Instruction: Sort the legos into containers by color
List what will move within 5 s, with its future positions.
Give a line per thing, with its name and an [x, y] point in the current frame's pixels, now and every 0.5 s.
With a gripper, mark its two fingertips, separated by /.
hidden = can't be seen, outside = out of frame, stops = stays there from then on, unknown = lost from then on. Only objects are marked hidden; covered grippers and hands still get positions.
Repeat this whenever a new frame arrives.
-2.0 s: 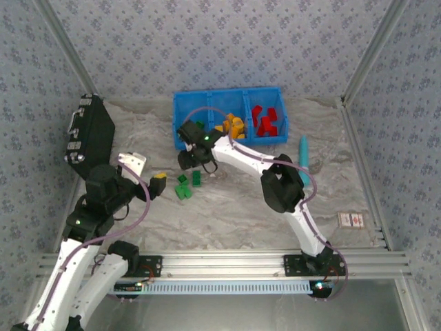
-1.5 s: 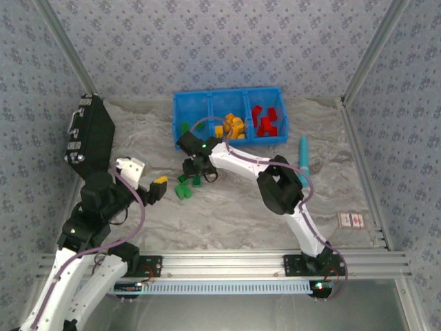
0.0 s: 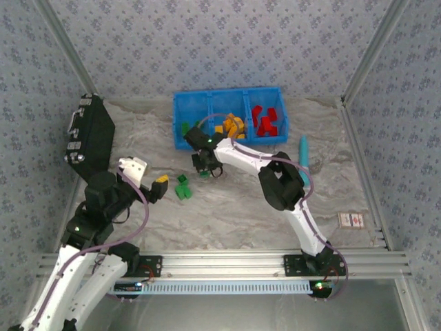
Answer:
dark green rectangular lego: [203, 170] [196, 138] hidden [194, 132] stops
robot's left gripper: [145, 164]/[166, 176] [145, 163]/[167, 175] [156, 165]/[176, 177] [165, 166]/[181, 172] [163, 178]/[179, 175] [170, 190]/[185, 185] [175, 195]/[186, 191] [175, 195]/[180, 193] [172, 182]/[177, 181] [185, 126]/[190, 125] [197, 117]/[202, 116]
robot's right gripper: [203, 167]/[207, 166] [198, 123]/[202, 123] [194, 118]/[200, 117] [193, 120]/[200, 117] [220, 122]/[230, 116] [247, 147]/[258, 141] [256, 145]/[268, 140] [262, 142]/[274, 138] [261, 146]/[274, 141] [260, 146]/[272, 141] [253, 154]/[265, 149]

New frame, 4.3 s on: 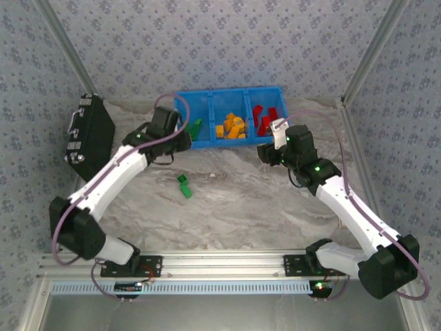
robot's left gripper: [181, 142]/[186, 141] [194, 118]/[199, 117] [194, 118]/[204, 118] [178, 118]/[189, 118] [170, 167]/[181, 166] [176, 176]/[188, 173] [177, 181]/[190, 177] [179, 183]/[189, 180] [181, 178]/[188, 177] [190, 137]/[198, 136] [193, 125]/[200, 124]
robot's right gripper: [261, 146]/[273, 141] [254, 149]/[266, 144] [252, 155]/[264, 151] [248, 157]/[259, 153] [244, 161]/[255, 156] [243, 163]/[254, 158] [243, 164]/[255, 159] [242, 165]/[254, 160] [244, 163]/[256, 158] [241, 163]/[253, 158] [241, 167]/[254, 162]

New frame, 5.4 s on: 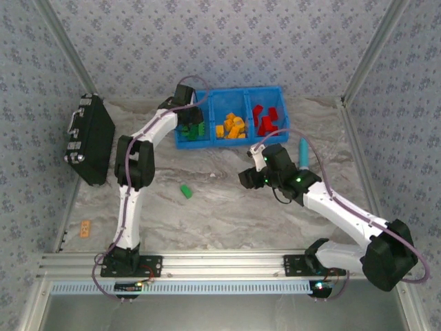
green rectangular lego: [186, 191] [186, 191] hidden hidden hidden hidden hidden [193, 186] hidden hidden [203, 135]
robot's left gripper: [192, 119]/[199, 118] [192, 118]/[202, 116] [169, 94]/[182, 93] [132, 140]/[155, 144] [129, 165]/[154, 172] [123, 166]/[150, 172] [124, 165]/[151, 171] [123, 164]/[150, 169] [122, 164]/[149, 168] [124, 164]/[150, 167] [126, 164]/[151, 168]
robot's right gripper: [241, 174]/[254, 168] [234, 176]/[247, 170] [213, 181]/[226, 173] [182, 187]/[196, 175] [173, 201]/[189, 189] [180, 196]/[195, 184] [188, 191]/[196, 185] [196, 183]/[201, 179] [194, 139]/[200, 136] [192, 116]/[197, 113] [196, 110]/[203, 108]

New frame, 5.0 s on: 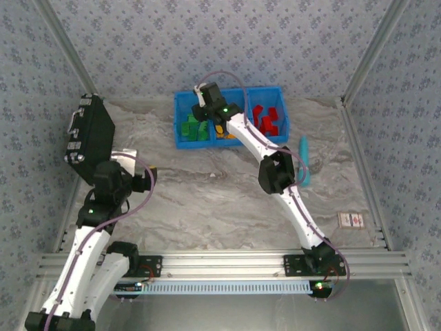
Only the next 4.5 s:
robot's left gripper: [126, 164]/[151, 168] [127, 165]/[152, 168] [125, 165]/[151, 167] [124, 157]/[150, 157] stops
robot's right gripper: [196, 110]/[203, 108] [197, 114]/[204, 112] [227, 125]/[237, 120] [269, 150]/[290, 145] [274, 160]/[299, 156] [276, 166]/[301, 165] [302, 163]/[329, 168] [295, 166]/[319, 167] [292, 160]/[315, 160] [292, 159]/[316, 159]

